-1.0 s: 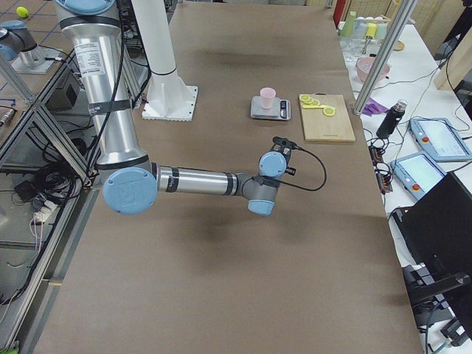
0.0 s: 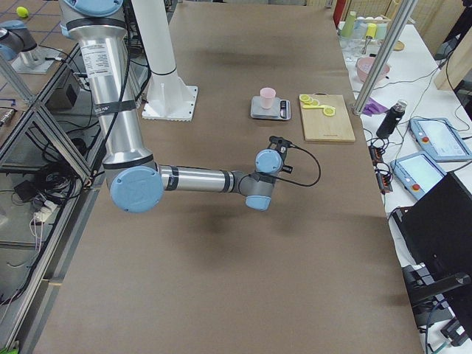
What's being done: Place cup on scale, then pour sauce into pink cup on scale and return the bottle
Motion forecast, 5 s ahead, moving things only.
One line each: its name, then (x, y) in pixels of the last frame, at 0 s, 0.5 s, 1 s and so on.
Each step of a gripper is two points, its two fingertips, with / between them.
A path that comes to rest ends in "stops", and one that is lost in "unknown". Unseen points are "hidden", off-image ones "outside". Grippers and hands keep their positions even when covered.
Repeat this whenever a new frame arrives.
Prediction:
robot's right gripper: (270, 164)/(284, 169) (270, 163)/(283, 168) (268, 162)/(285, 168) (267, 161)/(286, 168) (264, 171)/(283, 179) (272, 186)/(288, 200) (289, 199)/(296, 221) (299, 216)/(299, 239) (287, 235)/(289, 260) (272, 235)/(273, 259) (272, 232)/(273, 257)

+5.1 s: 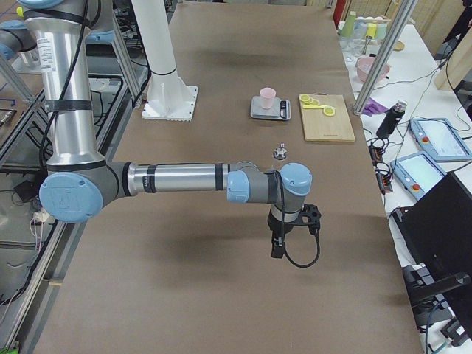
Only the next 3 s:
robot's right gripper: (273, 232)/(274, 256) (277, 233)/(279, 257) (278, 228)/(280, 252) (277, 221)/(279, 245) stops

